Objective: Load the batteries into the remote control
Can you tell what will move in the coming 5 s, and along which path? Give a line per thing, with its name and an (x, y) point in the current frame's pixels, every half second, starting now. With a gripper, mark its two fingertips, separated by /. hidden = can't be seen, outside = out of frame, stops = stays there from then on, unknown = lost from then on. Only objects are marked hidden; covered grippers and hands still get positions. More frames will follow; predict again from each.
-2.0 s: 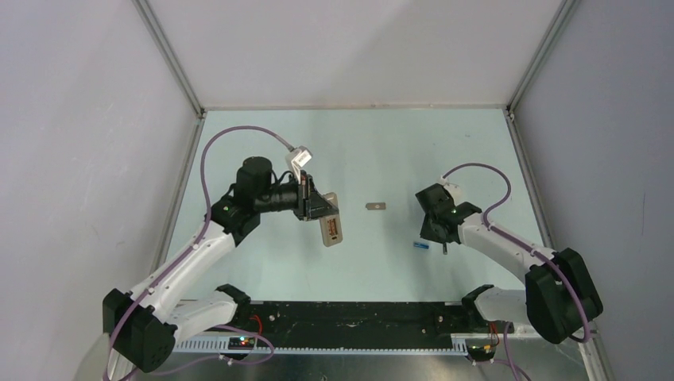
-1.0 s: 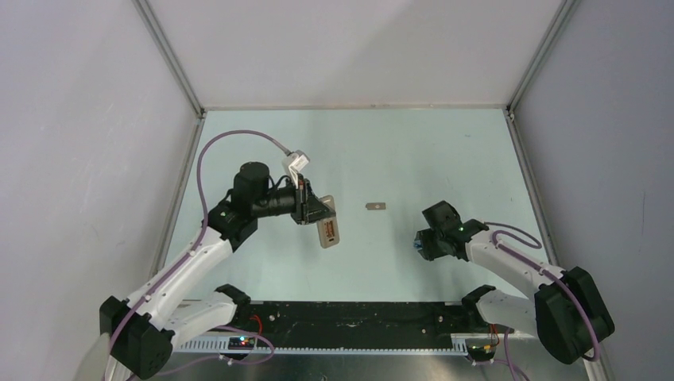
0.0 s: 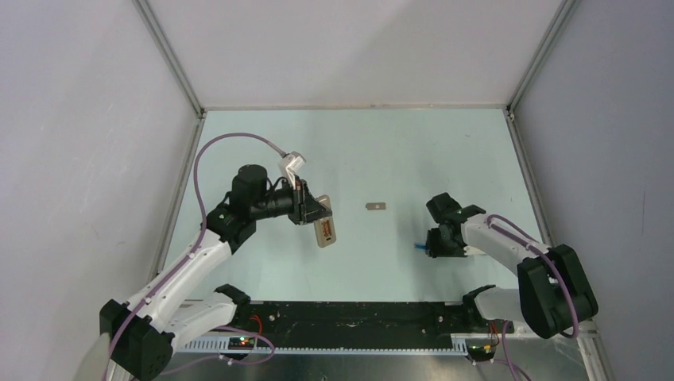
beige remote control: (323, 221) (323, 221) (321, 219) (326, 223) (337, 235) (342, 235) (343, 235) (343, 235) (340, 235) (337, 236) (335, 237)
blue battery: (421, 245) (421, 245) (420, 245) (411, 240) (385, 228) (354, 236) (349, 240) (347, 240) (344, 241) (341, 242) (339, 243)
robot's left gripper: (328, 209)/(331, 210) (327, 208)/(330, 210) (326, 207)/(329, 208) (328, 210)/(331, 211) (342, 224)/(344, 224) (348, 223)/(350, 222) (348, 222)/(351, 221) (348, 222)/(350, 221) (345, 222)/(348, 222) (342, 223)/(345, 223) (341, 225)/(344, 226)
robot's right gripper: (429, 246)/(429, 253) (428, 241)/(430, 252) (423, 245)/(423, 246) (420, 237)/(420, 237) (388, 221)/(388, 221) (353, 234)/(353, 234) (347, 234)/(347, 234) (346, 236)/(346, 236) (343, 238)/(343, 238) (340, 241)/(340, 241) (338, 243)/(338, 243)

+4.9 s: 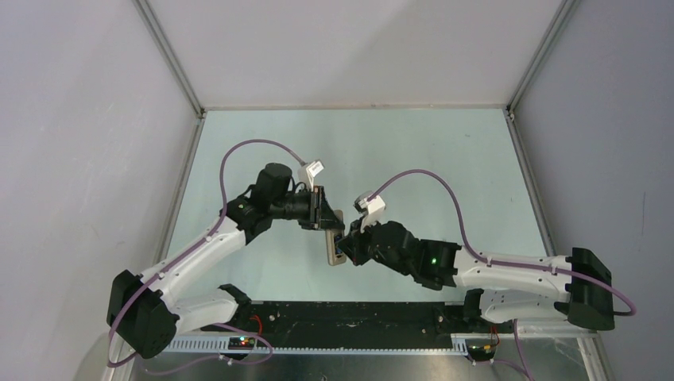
beige remote control: (335, 237) (334, 237) (337, 233) (338, 234) (338, 235) (339, 236) (338, 239) (340, 233) (341, 223) stops
blue battery: (339, 243) (339, 244) (341, 240) (342, 241) (343, 241) (343, 242) (342, 245) (345, 237) (346, 228) stops
robot's left gripper: (341, 225)/(344, 225) (341, 225)/(344, 226) (343, 221)/(346, 222) (346, 223)/(348, 223) (347, 226)/(349, 226) (344, 224)/(347, 224) (343, 228)/(346, 228) (345, 223)/(348, 222) (345, 210)/(348, 210) stops
robot's right gripper: (338, 243)/(338, 243) (337, 242)/(338, 242) (339, 237)/(341, 236) (342, 237)/(344, 236) (343, 238)/(345, 236) (341, 241)/(347, 238) (339, 239)/(357, 230) (353, 224)/(378, 228) (351, 216)/(367, 237) (349, 211)/(361, 236) (350, 213)/(359, 235)

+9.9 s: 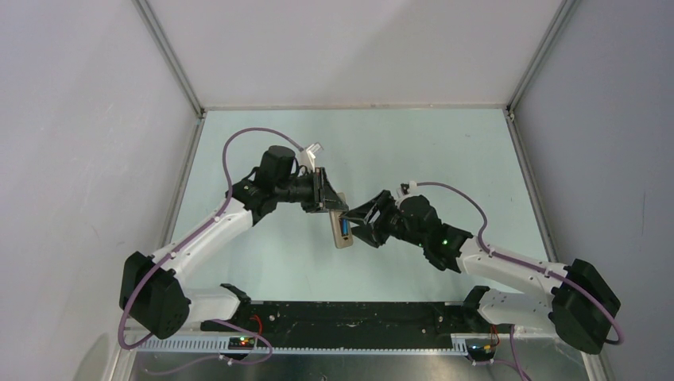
beige remote control: (340, 220) (338, 220) (336, 218) (335, 216) (337, 214) (338, 212) (337, 208) (334, 204) (328, 214) (327, 218) (327, 221)
blue battery: (345, 226) (343, 226) (341, 225) (340, 222) (341, 220) (342, 217) (342, 213) (338, 210) (332, 221) (331, 226) (331, 229)
robot's left gripper: (344, 208)/(347, 207) (341, 208)/(344, 207) (339, 205)/(342, 204) (338, 203)/(341, 202) (339, 201)/(341, 199) (340, 198)/(343, 196) (339, 195)/(341, 193) (336, 190)/(338, 188) (332, 202)/(333, 203) (333, 206)/(334, 208) (334, 209)/(335, 211)
robot's right gripper: (342, 215)/(349, 229) (338, 216)/(344, 230) (336, 215)/(341, 227) (336, 213)/(340, 225) (336, 210)/(341, 223) (338, 208)/(342, 217) (339, 209)/(343, 217) (348, 212)/(356, 224) (341, 229)/(356, 225) (334, 231)/(352, 223) (330, 229)/(347, 221)

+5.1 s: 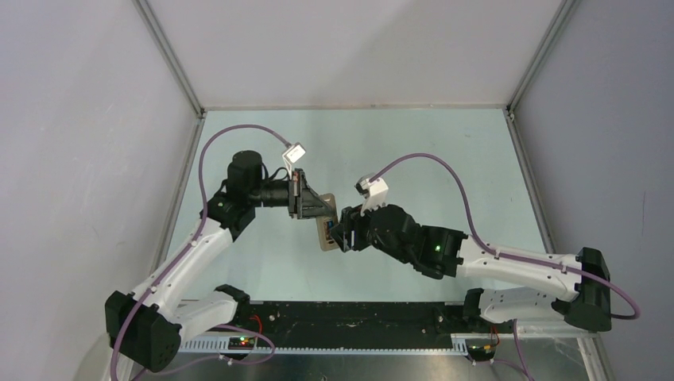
beige remote control: (327, 222) (327, 222) (327, 222) (327, 222) (326, 222) (325, 221) (320, 229) (326, 238) (333, 243) (336, 233) (332, 220)
blue battery: (331, 229) (331, 229) (331, 229) (331, 229) hidden hidden hidden hidden hidden (343, 235) (339, 222)
robot's left gripper: (334, 209)/(335, 211) (334, 209)/(335, 211) (333, 209)/(335, 211) (332, 209)/(334, 211) (332, 209)/(334, 209) (330, 208)/(332, 208) (328, 209)/(333, 210) (326, 221)/(329, 223) (329, 235)/(330, 236) (329, 228)/(331, 228) (321, 212)/(324, 212)
robot's right gripper: (330, 230)/(345, 222) (330, 229)/(338, 225) (329, 230)/(349, 222) (328, 232)/(352, 221) (317, 233)/(339, 222) (318, 232)/(334, 224) (324, 243)/(335, 230) (335, 252)/(342, 235) (339, 254)/(345, 237) (342, 242)/(357, 219) (434, 213)/(456, 223)

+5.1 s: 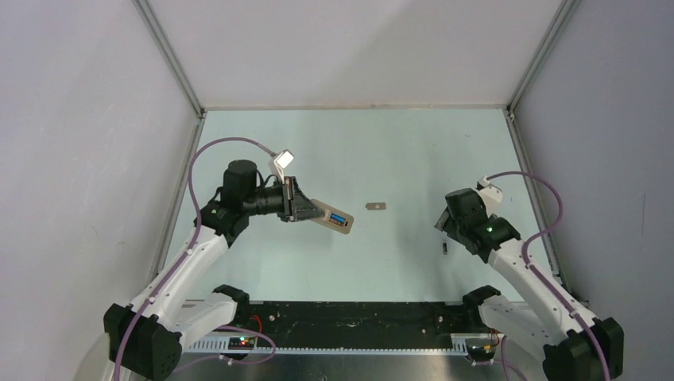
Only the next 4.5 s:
beige remote control: (331, 216) (330, 216) (330, 216) (330, 216) (330, 203) (333, 166) (336, 135) (337, 141) (334, 160) (329, 167)
blue battery: (338, 218) (337, 218) (337, 218) (337, 218) (338, 204) (342, 163) (343, 131) (343, 136) (340, 155) (334, 162)
black battery: (444, 248) (444, 248) (444, 248) (441, 248) (432, 227) (418, 183) (390, 147) (364, 139) (351, 148) (342, 157)
robot's left gripper: (321, 212)/(323, 212) (321, 211)/(323, 211) (320, 211)/(323, 211) (320, 211)/(323, 211) (320, 207)/(322, 207) (323, 159)/(324, 158) (321, 133)/(321, 130) (327, 143)/(325, 140) (326, 165)/(323, 163) (318, 170)/(315, 168)
robot's right gripper: (444, 223)/(465, 234) (445, 235)/(455, 240) (442, 240)/(450, 243) (443, 242)/(444, 243) (436, 227)/(438, 228) (423, 178)/(424, 178) (401, 132)/(402, 132) (370, 123)/(371, 123) (356, 137)/(358, 137) (343, 150)/(344, 150)

